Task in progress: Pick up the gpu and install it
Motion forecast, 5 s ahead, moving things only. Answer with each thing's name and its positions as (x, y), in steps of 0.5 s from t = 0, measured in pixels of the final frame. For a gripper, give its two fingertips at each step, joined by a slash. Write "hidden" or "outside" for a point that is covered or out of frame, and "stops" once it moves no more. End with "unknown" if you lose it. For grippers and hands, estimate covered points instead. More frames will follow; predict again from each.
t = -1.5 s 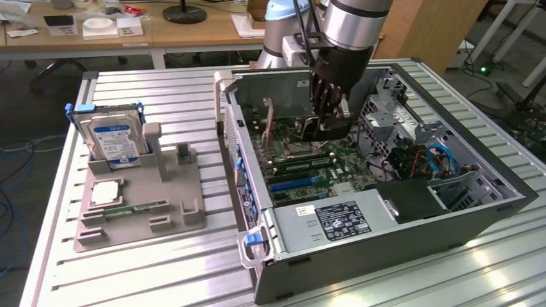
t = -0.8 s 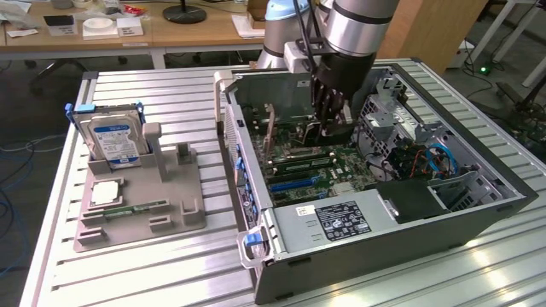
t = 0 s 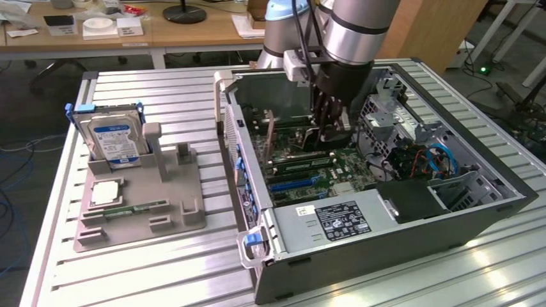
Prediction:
graphics card with metal bracket: (311, 139) (309, 142) (308, 145) (307, 148) (306, 150) (306, 153) (305, 156) (303, 159) (301, 161) stops
gripper: (316, 140)/(319, 147) (313, 143)/(316, 150) (315, 147)/(318, 154) (313, 150)/(316, 157) (313, 151)/(316, 158) (312, 153)/(315, 160) (312, 157)/(315, 164) (310, 160)/(312, 168) (308, 163)/(311, 170) stops

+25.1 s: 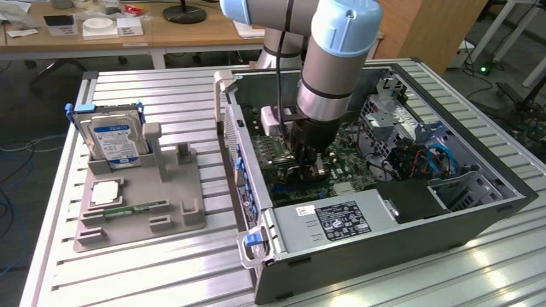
gripper: (297, 175)/(300, 182) (297, 175)/(300, 182) (297, 175)/(299, 182) (297, 175)/(299, 182) (296, 176)/(299, 183) (296, 176)/(299, 183) (296, 176)/(299, 183) (296, 174)/(300, 184) (297, 168)/(301, 178) (299, 162)/(303, 172) (300, 160)/(304, 171)

